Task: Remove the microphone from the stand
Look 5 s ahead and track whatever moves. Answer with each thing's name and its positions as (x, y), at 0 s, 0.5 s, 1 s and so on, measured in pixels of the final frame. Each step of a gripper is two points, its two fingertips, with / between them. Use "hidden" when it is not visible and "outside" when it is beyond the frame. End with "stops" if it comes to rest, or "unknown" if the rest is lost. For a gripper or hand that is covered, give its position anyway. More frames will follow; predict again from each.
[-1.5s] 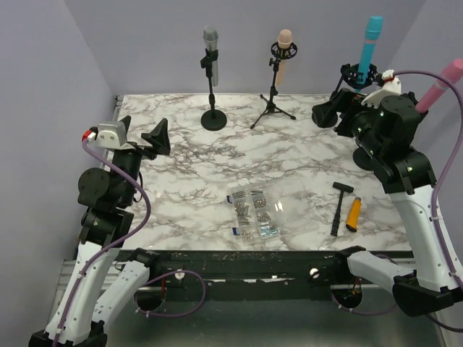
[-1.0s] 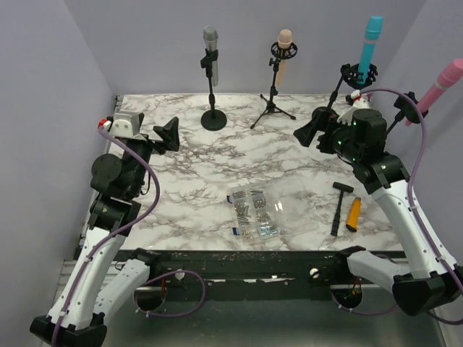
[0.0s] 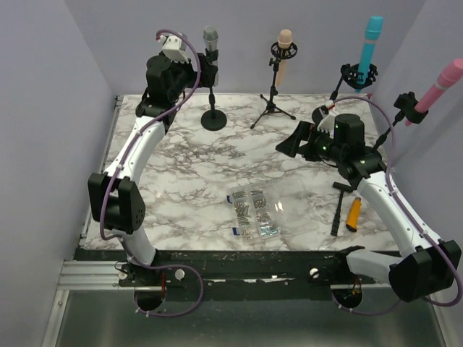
silver microphone: (213, 56) (212, 56) (212, 56) (211, 56) (206, 62) (199, 83) (197, 110) (195, 137) (209, 142) stops
black round-base clip stand: (213, 91) (213, 91) (213, 91) (212, 91) (209, 97) (205, 119) (205, 147) (205, 174) (208, 178) stops
robot's left gripper: (192, 64)/(216, 66) (191, 51)/(215, 54) (196, 60)/(216, 62) (199, 63)/(211, 65) (197, 70)/(206, 71) (189, 94)/(199, 95) (189, 142)/(199, 144) (187, 151)/(198, 154) (188, 151)/(211, 160) (176, 123)/(203, 130) (136, 128)/(168, 126)
robot's right gripper: (278, 147)/(296, 150) (284, 142)/(303, 145) (284, 141)/(305, 146) (285, 140)/(305, 145) (284, 143)/(304, 148) (281, 153)/(300, 158) (263, 170)/(281, 173) (221, 202)/(242, 197) (213, 195)/(235, 187) (212, 182)/(235, 174) (183, 163)/(215, 164)

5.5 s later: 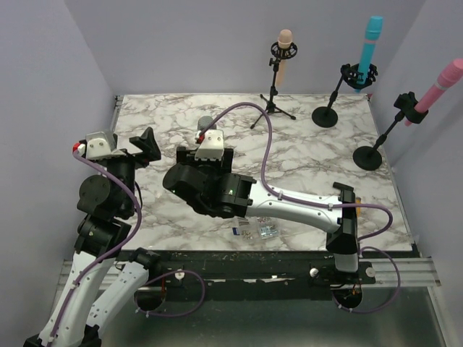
silver microphone: (209, 142) (209, 142) (211, 140) (212, 141) (207, 141) (205, 140) hidden hidden hidden hidden (137, 109)
black round-base clip stand: hidden (208, 178) (208, 178) (209, 177) (207, 178) (206, 177) (199, 175) (197, 175) stops
robot's left gripper: (118, 133)/(151, 127) (120, 133)/(153, 127) (146, 127)/(177, 129) (189, 114)/(213, 125) (198, 113)/(221, 126) (204, 123)/(215, 128) (181, 126)/(196, 125) (175, 127)/(190, 124) (175, 127)/(190, 124) (173, 124)/(189, 121) (134, 96)/(153, 93)
robot's right gripper: (188, 155)/(218, 156) (191, 159)/(213, 156) (194, 158)/(218, 149) (221, 168)/(247, 158) (217, 176)/(242, 166) (210, 177)/(236, 167) (188, 172)/(215, 160) (172, 165)/(198, 152) (177, 155)/(190, 149) (183, 151)/(190, 147) (185, 153)/(194, 149)

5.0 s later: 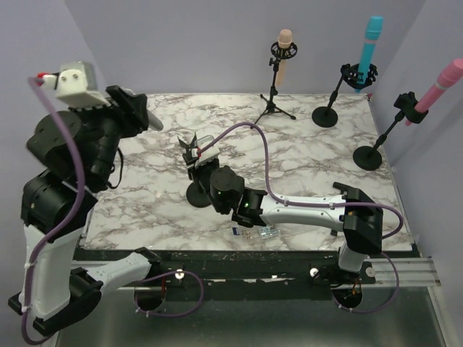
silver microphone: (137, 109) (136, 165) (138, 164) (141, 141) (150, 142) (153, 145) stops
robot's left gripper: (123, 98)/(142, 94) (131, 152)/(148, 149) (125, 154)/(137, 146) (127, 135)/(131, 124) (134, 141)/(134, 129) (135, 146)/(135, 135) (135, 152)/(136, 134) (140, 152)/(143, 130) (153, 143)/(159, 120) (145, 123)/(163, 107) (138, 122)/(160, 109)
robot's right gripper: (186, 153)/(194, 149) (186, 155)/(194, 151) (172, 164)/(198, 149) (188, 160)/(216, 143) (238, 182)/(264, 169) (260, 194)/(283, 184) (271, 191)/(294, 183) (263, 194)/(288, 186) (235, 202)/(260, 190) (196, 181)/(221, 168) (166, 152)/(196, 140)

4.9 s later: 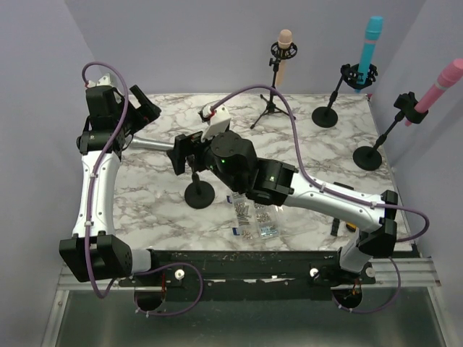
black round-base clip stand: (197, 173) (197, 173) (197, 173) (197, 173) (197, 171) (209, 151) (220, 120) (223, 98) (222, 93) stops
robot's left gripper: (138, 122)/(159, 109) (143, 122)/(165, 109) (145, 122)/(168, 111) (145, 121)/(169, 111) (133, 128)/(159, 118) (136, 135)/(161, 125) (137, 134)/(161, 123) (147, 132)/(168, 123) stops
robot's right gripper: (168, 151)/(198, 139) (166, 157)/(195, 144) (175, 156)/(199, 146) (180, 154)/(194, 147) (185, 146)/(199, 141) (197, 128)/(211, 124) (213, 96)/(226, 93) (217, 71)/(229, 69) (207, 68)/(231, 65) (215, 60)/(242, 57) (248, 64)/(276, 65)

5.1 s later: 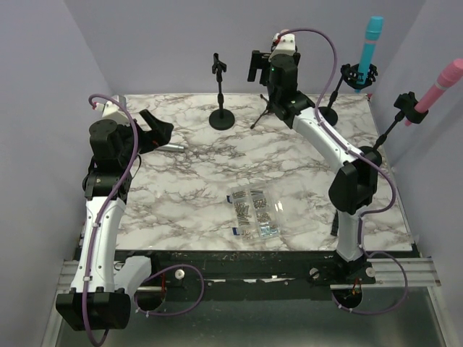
peach microphone: (283, 58) (283, 58) (283, 58) (282, 58) (271, 74) (248, 97) stops
black tripod stand with shock mount: (274, 85) (274, 85) (274, 85) (271, 85) (266, 103) (248, 128) stops
robot's left gripper: (150, 131)/(172, 124) (153, 133)/(175, 125) (153, 133)/(175, 126) (154, 134)/(176, 126) (153, 133)/(175, 126) (153, 132)/(176, 126) (169, 129)/(190, 128) (199, 121)/(220, 124) (229, 79)/(254, 83) (233, 81)/(254, 85) (239, 85)/(258, 88)
robot's right gripper: (253, 65)/(280, 66) (263, 77)/(285, 78) (261, 75)/(276, 75) (268, 74)/(271, 74) (263, 93)/(266, 93) (243, 119)/(246, 119) (230, 142)/(255, 139) (255, 173)/(278, 169) (277, 172)/(300, 170) stops

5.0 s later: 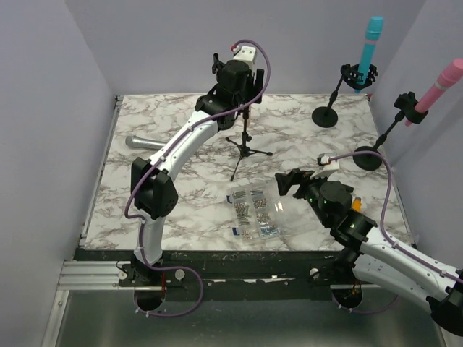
robot's left gripper: (239, 85)/(258, 88) (245, 66)/(263, 69) (237, 74)/(262, 77) (238, 86)/(254, 87) (241, 85)/(253, 87) (242, 80)/(255, 82) (242, 88)/(254, 90) (233, 85)/(255, 87) (233, 78)/(253, 79) (236, 81)/(249, 82) (238, 80)/(250, 81)

